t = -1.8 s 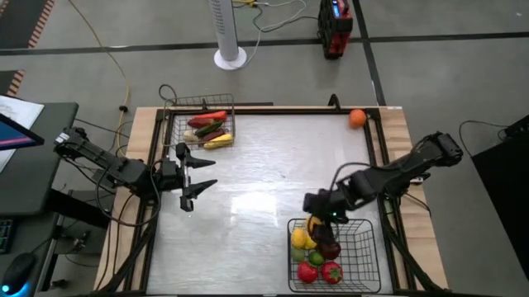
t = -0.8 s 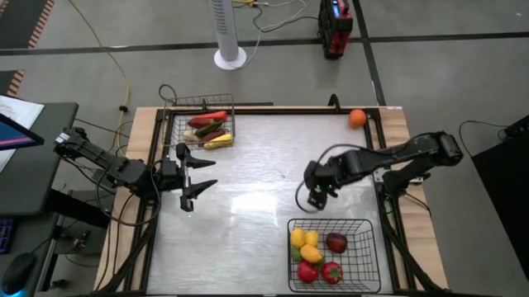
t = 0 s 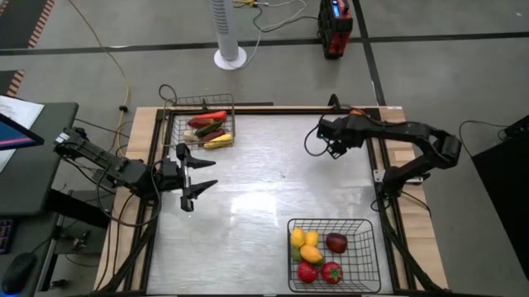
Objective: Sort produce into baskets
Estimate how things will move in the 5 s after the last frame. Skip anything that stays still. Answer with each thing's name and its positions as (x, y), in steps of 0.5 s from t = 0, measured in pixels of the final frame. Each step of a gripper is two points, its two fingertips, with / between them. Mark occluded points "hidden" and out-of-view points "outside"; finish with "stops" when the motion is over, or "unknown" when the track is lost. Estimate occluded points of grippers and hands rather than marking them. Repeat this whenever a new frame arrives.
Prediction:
robot's right gripper: (345, 145)/(359, 134) (349, 137)/(364, 129) (345, 131)/(360, 125) (346, 119)/(362, 116) (344, 118)/(360, 119) (336, 121)/(352, 119) (328, 130)/(343, 124) (343, 114)/(359, 109) (345, 117)/(362, 112) (345, 119)/(361, 116) (341, 122)/(358, 118)

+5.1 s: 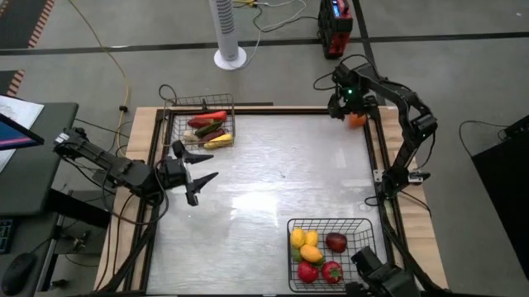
robot's left gripper: (214, 156)/(218, 171) (236, 142)/(242, 155) (257, 127)/(261, 137) (281, 116)/(284, 126) (287, 108)/(290, 119) (288, 104)/(291, 115) (291, 105)/(293, 117) stops
robot's right gripper: (342, 123)/(358, 119) (323, 114)/(338, 106) (307, 124)/(320, 115) (304, 132)/(316, 119) (312, 123)/(325, 112) (334, 120)/(350, 113) (341, 130)/(354, 123) (351, 120)/(365, 114) (357, 123)/(371, 116) (358, 120)/(373, 115) (352, 109)/(364, 98)

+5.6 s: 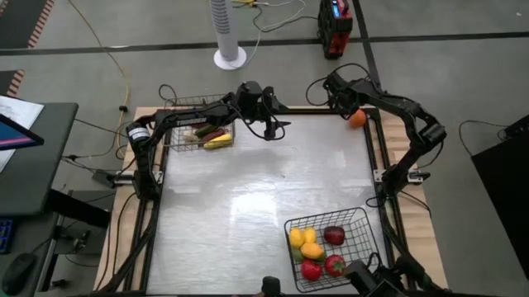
robot's right gripper: (360, 102)/(370, 90) (364, 101)/(375, 90) (362, 100)/(373, 88) (355, 92)/(365, 80) (355, 80)/(366, 70) (354, 84)/(363, 73) (355, 91)/(362, 80) (355, 87)/(368, 78) (354, 97)/(368, 89) (352, 110)/(367, 105) (352, 125)/(368, 120)

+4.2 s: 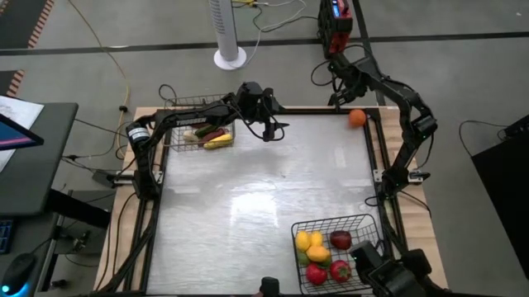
robot's left gripper: (288, 112)/(289, 124) (288, 113)/(289, 125) (286, 113)/(287, 125) (286, 113)/(287, 125) (285, 115)/(285, 127) (284, 114)/(284, 125) (280, 106)/(281, 118) (282, 110)/(283, 121) (278, 107)/(278, 119) (277, 112)/(276, 124) (275, 112)/(274, 124)
robot's right gripper: (357, 97)/(372, 89) (353, 116)/(369, 112) (350, 124)/(365, 120) (350, 128)/(366, 124) (348, 129)/(364, 124) (345, 145)/(359, 140) (342, 142)/(357, 136) (337, 160)/(352, 154) (319, 165)/(332, 158) (323, 212)/(331, 200) (316, 211)/(323, 199)

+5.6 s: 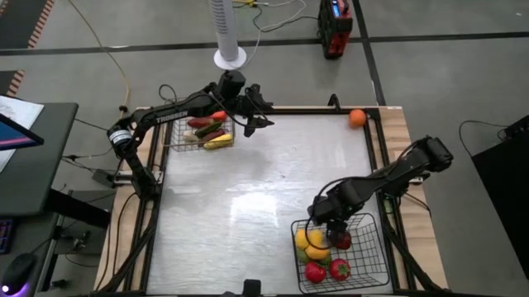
orange: (357, 118) (357, 118) (357, 118) hidden hidden hidden hidden hidden (357, 118) (358, 119) (341, 122)
black wire basket: (340, 252) (332, 234) (325, 215) (313, 205) (301, 196) (293, 190) stops
yellow-orange mango: (317, 251) (312, 233) (307, 214) (296, 205) (285, 196) (281, 191) (286, 191) stops
dark red apple: (341, 239) (335, 227) (329, 214) (318, 202) (306, 189) (299, 181) stops
red tomato with green stem: (339, 269) (332, 251) (326, 233) (314, 222) (303, 212) (296, 206) stops
red pomegranate: (315, 272) (306, 253) (298, 233) (286, 225) (275, 216) (269, 210) stops
yellow lemon: (302, 239) (297, 221) (293, 202) (281, 195) (270, 187) (263, 182) stops
yellow lemon: (315, 238) (310, 221) (305, 204) (294, 196) (283, 188) (276, 183) stops
light green lime: (303, 256) (298, 236) (293, 217) (282, 209) (271, 201) (264, 196) stops
dark green lime: (324, 258) (317, 242) (309, 225) (298, 216) (287, 207) (280, 202) stops
robot's left gripper: (274, 112)/(274, 123) (271, 108)/(270, 120) (260, 99)/(261, 111) (254, 99)/(255, 112) (254, 100)/(255, 112) (257, 105)/(256, 117) stops
robot's right gripper: (336, 226)/(339, 211) (336, 213)/(336, 211) (326, 185)/(326, 182) (295, 166)/(295, 163) (290, 165)/(290, 157) (313, 139)/(320, 128) (335, 122)/(347, 118) (333, 117)/(344, 112) (337, 116)/(354, 111) (342, 118)/(360, 115) (330, 130)/(348, 123)

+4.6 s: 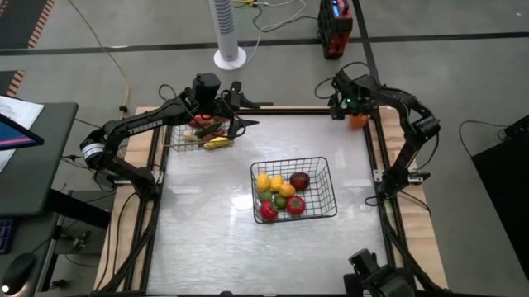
orange: (358, 120) (339, 122) (332, 134) (332, 141) (323, 135) (315, 129) (309, 127) (305, 130) (301, 132) (298, 132) (295, 133)
robot's left gripper: (259, 108)/(259, 122) (259, 107)/(259, 120) (257, 107)/(257, 120) (256, 105)/(256, 118) (255, 106)/(255, 119) (256, 105)/(256, 118) (256, 106)/(256, 118) (262, 108)/(263, 119) (269, 111)/(270, 122) (276, 113)/(278, 124) (279, 122)/(281, 135)
robot's right gripper: (342, 120)/(360, 117) (330, 129)/(347, 122) (321, 127)/(336, 121) (320, 129)/(335, 120) (320, 135)/(336, 126) (315, 140)/(329, 130) (308, 133)/(322, 124) (298, 130)/(310, 120) (294, 138)/(304, 127) (298, 134)/(310, 123) (293, 139)/(304, 129)

